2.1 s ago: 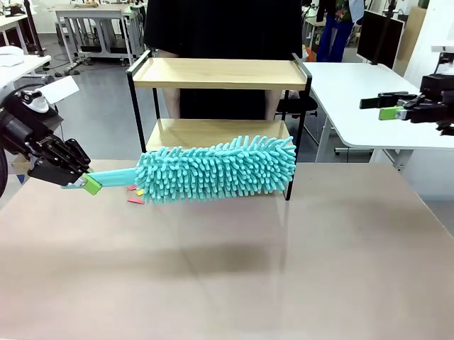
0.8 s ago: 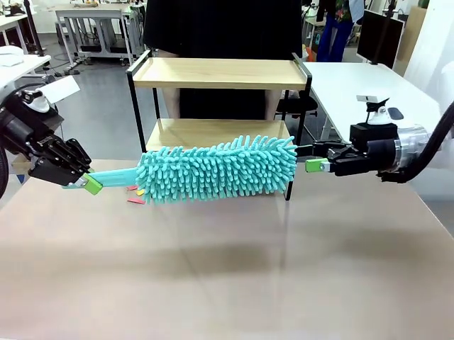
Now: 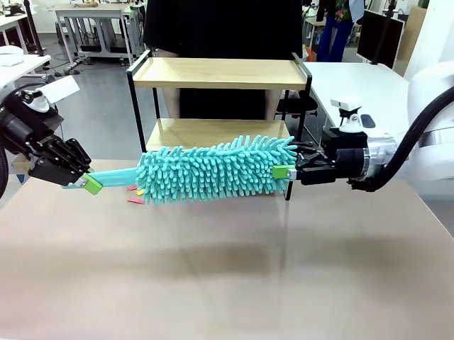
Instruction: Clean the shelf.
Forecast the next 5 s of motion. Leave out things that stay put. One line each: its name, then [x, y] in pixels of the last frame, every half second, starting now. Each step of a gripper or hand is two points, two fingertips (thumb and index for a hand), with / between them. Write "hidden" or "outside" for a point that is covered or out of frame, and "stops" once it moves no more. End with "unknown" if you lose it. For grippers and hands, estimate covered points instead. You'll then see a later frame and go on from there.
turquoise microfiber duster: [190, 173] [190, 173] [190, 172] [190, 172] [191, 172] [191, 172] [191, 172] [191, 172] [201, 93] [279, 65] [356, 37]
robot's left gripper: [99, 191]/[102, 188] [99, 191]/[101, 188] [99, 191]/[101, 188] [99, 191]/[102, 188] [100, 191]/[104, 187] [55, 156]/[76, 142] outside stops
robot's right gripper: [265, 155]/[273, 170] [248, 163]/[251, 171] [248, 166]/[249, 169] [249, 167]/[250, 170] [251, 165]/[252, 168] [251, 166]/[252, 169] [250, 166]/[252, 169] [250, 166]/[252, 169] [268, 109]/[269, 111] outside outside/[453, 1]

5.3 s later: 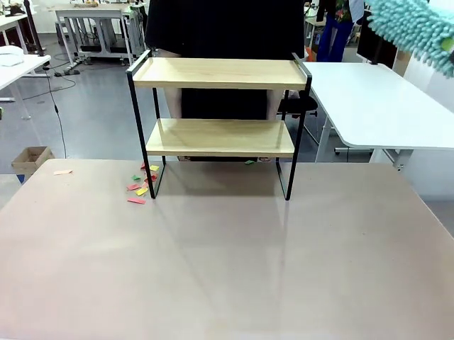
turquoise microfiber duster: [403, 20] [405, 55] [406, 77] [407, 78] [406, 78] [407, 78] [408, 79] [407, 79] [405, 79] [400, 76] [395, 74]
hand on the left: [186, 151]/[186, 159] [186, 151]/[186, 159] [186, 151]/[186, 159] [186, 151]/[186, 159] [186, 151]/[186, 159] [186, 151]/[186, 159] [187, 151]/[187, 159] [186, 151]/[186, 159] [185, 151]/[185, 159] [181, 151]/[181, 159] [176, 151]/[176, 159]
hand on the right: [262, 152]/[262, 160] [262, 152]/[262, 160] [262, 152]/[262, 160] [277, 153]/[280, 161] [334, 114]/[348, 117] [388, 50]/[398, 53] [392, 48]/[381, 62] [391, 49]/[380, 62] [389, 49]/[378, 62] [382, 47]/[371, 60] [373, 44]/[363, 58]
robot's right gripper: [452, 41]/[447, 40] [443, 86]/[438, 84] [440, 92]/[435, 90] [439, 92]/[434, 90] [439, 92]/[434, 90] [439, 92]/[434, 90] [439, 92]/[434, 90] [441, 92]/[430, 88] [451, 94]/[430, 85] outside outside

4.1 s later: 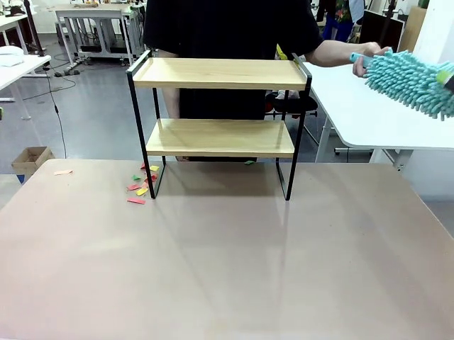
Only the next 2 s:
turquoise microfiber duster: [404, 79] [399, 76] [394, 73] [337, 92] [280, 112]
hand on the left: [184, 151]/[184, 159] [180, 151]/[180, 159] stops
hand on the right: [389, 49]/[377, 62] [380, 46]/[370, 60] [372, 43]/[362, 57] [332, 73]/[328, 84] [292, 102]/[295, 111]
robot's right gripper: outside/[436, 78] outside outside outside outside

